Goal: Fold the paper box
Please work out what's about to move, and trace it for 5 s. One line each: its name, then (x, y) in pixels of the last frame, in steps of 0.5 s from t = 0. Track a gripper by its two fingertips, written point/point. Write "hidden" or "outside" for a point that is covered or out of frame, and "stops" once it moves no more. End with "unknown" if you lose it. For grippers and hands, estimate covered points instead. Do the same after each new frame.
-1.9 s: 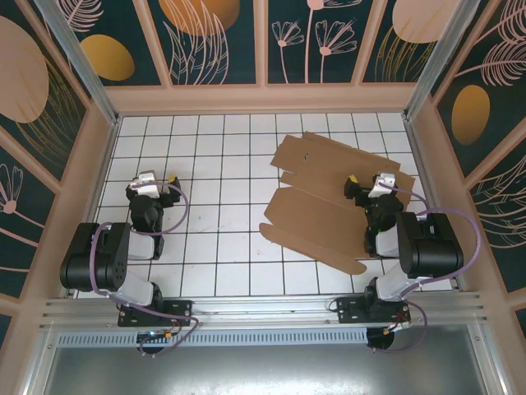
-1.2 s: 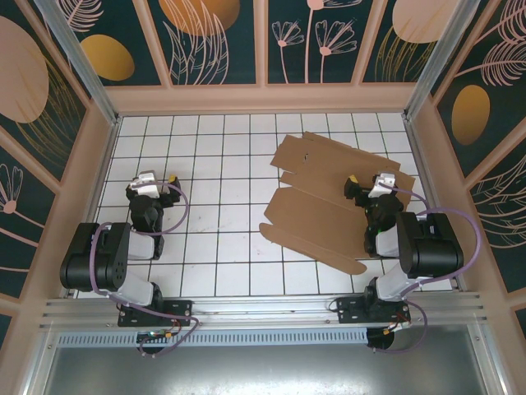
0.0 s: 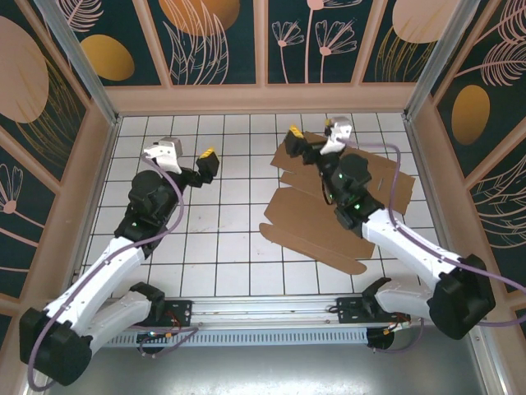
brown cardboard box blank: (333, 202) (333, 202) (334, 197) (302, 196) (286, 197) (284, 197) (276, 197) (273, 196) (239, 197) (231, 197) (226, 197)
robot's left gripper: (180, 143)/(210, 147) (203, 185)/(226, 177) (200, 190)/(224, 181) (218, 193)/(224, 191) (249, 213)/(249, 212) (243, 217)/(243, 217) (222, 205)/(222, 205) (220, 201)/(220, 201) (225, 186)/(227, 184) (224, 216)/(224, 216) (226, 216)/(226, 216)
robot's right gripper: (295, 126)/(326, 122) (290, 164)/(316, 170) (305, 192)/(310, 192) (256, 188)/(261, 189) (302, 170)/(308, 174) (311, 196)/(320, 200) (272, 209)/(285, 213) (309, 192)/(328, 201) (276, 210)/(294, 216) (296, 193)/(313, 200) (285, 220)/(301, 225)

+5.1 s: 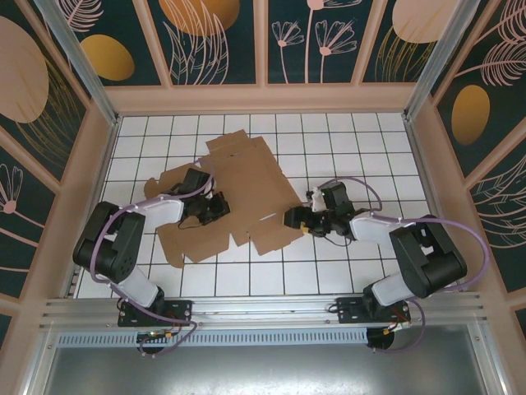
brown cardboard box blank: (225, 197) (222, 197) (221, 197) (222, 195) (224, 190) (224, 189) (224, 188) (223, 188) (222, 186) (219, 184) (224, 173)
robot's left gripper: (228, 211)/(228, 211) (229, 206)/(229, 206) (215, 220)/(215, 220) (215, 220)/(215, 220) (214, 214)/(214, 214) (239, 200)/(246, 202) (258, 213)/(267, 227) (262, 214)/(268, 227) (264, 219)/(264, 219) (262, 213)/(262, 213) (262, 185)/(262, 185)
robot's right gripper: (284, 222)/(299, 227) (290, 224)/(296, 231) (292, 226)/(302, 232) (278, 224)/(289, 231) (281, 229)/(284, 232) (282, 225)/(283, 227) (281, 221)/(282, 223) (280, 216)/(281, 219) (281, 217)/(281, 220) (300, 192)/(299, 203) (331, 150)/(343, 161)

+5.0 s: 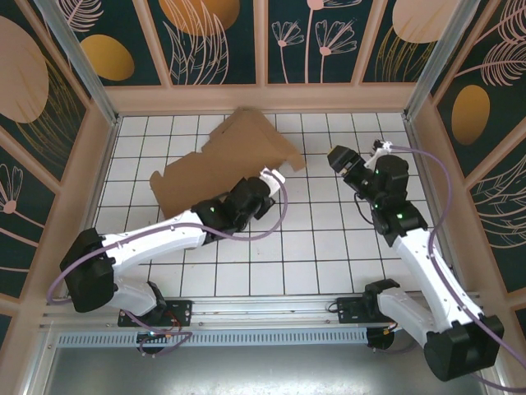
brown cardboard box blank: (224, 173) (300, 109) (300, 190) (287, 208) (280, 212) (279, 212) (277, 214) (276, 214) stops
robot's left gripper: (263, 184)/(263, 184) (282, 95)/(283, 95) (226, 163)/(226, 163) (221, 184)/(222, 183) (217, 189)/(224, 184) (213, 186)/(221, 183) (215, 184)/(221, 181) (215, 181)/(223, 178) (226, 182)/(234, 178) (224, 182)/(229, 180) (229, 181)/(236, 178)
robot's right gripper: (331, 150)/(344, 161) (340, 136)/(359, 145) (311, 136)/(333, 141) (294, 192)/(306, 193) (287, 209)/(288, 209) (286, 210)/(287, 210) (284, 211)/(286, 211) (281, 212)/(284, 212) (279, 213)/(283, 213) stops

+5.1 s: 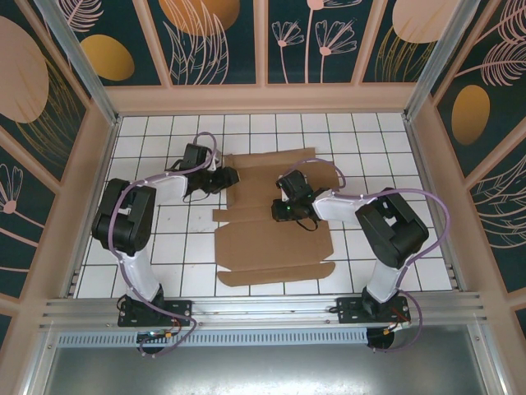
robot's left gripper: (231, 184)/(238, 179) (236, 184)/(246, 179) (230, 176)/(242, 172) (220, 153)/(232, 150) (237, 193)/(240, 192) (231, 185)/(233, 184) stops
robot's right gripper: (275, 213)/(279, 213) (275, 213)/(279, 213) (274, 213)/(279, 213) (269, 213)/(275, 213) (307, 167)/(320, 173) (331, 169)/(350, 178) (321, 176)/(341, 183) (312, 175)/(328, 185) (312, 175)/(324, 184) (311, 178)/(315, 182) (277, 177)/(291, 183)

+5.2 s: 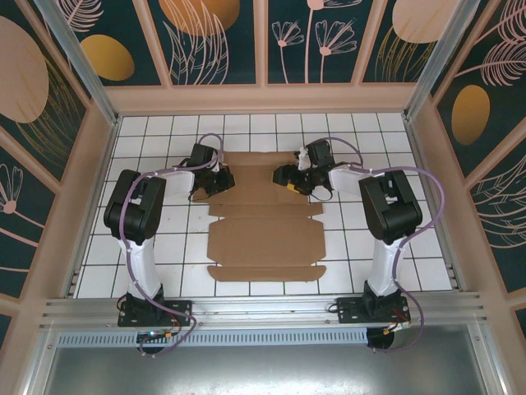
robot's left gripper: (232, 183)/(232, 183) (232, 183)/(232, 183) (228, 170)/(229, 170) (254, 176)/(254, 176) (251, 186)/(251, 186) (251, 186)/(251, 186) (251, 186)/(251, 186) (248, 179)/(249, 179) (207, 147)/(208, 146) (207, 157)/(207, 157) (221, 157)/(221, 157)
robot's right gripper: (274, 181)/(288, 187) (277, 174)/(292, 180) (304, 156)/(317, 159) (310, 148)/(322, 152) (305, 152)/(311, 154) (288, 149)/(294, 151) (287, 152)/(297, 155) (283, 178)/(283, 178) (283, 191)/(283, 191) stops

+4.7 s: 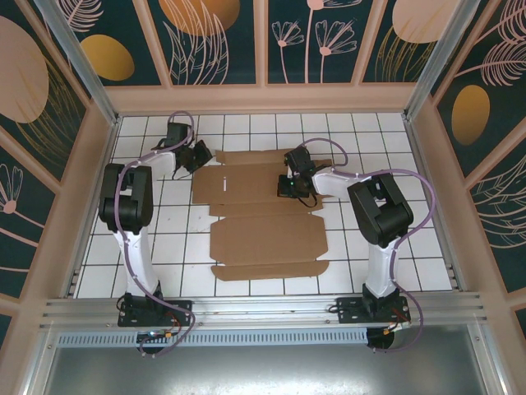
robot's left gripper: (209, 157)/(209, 157) (228, 155)/(228, 155) (231, 157)/(231, 157) (205, 189)/(217, 181) (203, 212)/(216, 202) (214, 206)/(224, 196) (229, 209)/(237, 200) (224, 176)/(234, 169) (243, 202)/(250, 198) stops
robot's right gripper: (282, 191)/(283, 191) (282, 192)/(282, 192) (282, 191)/(282, 191) (281, 191)/(282, 191) (280, 190)/(280, 190) (280, 190)/(280, 190) (280, 190)/(280, 190) (280, 190)/(280, 190) (281, 194)/(281, 194) (306, 190)/(321, 195) (310, 204)/(323, 209)

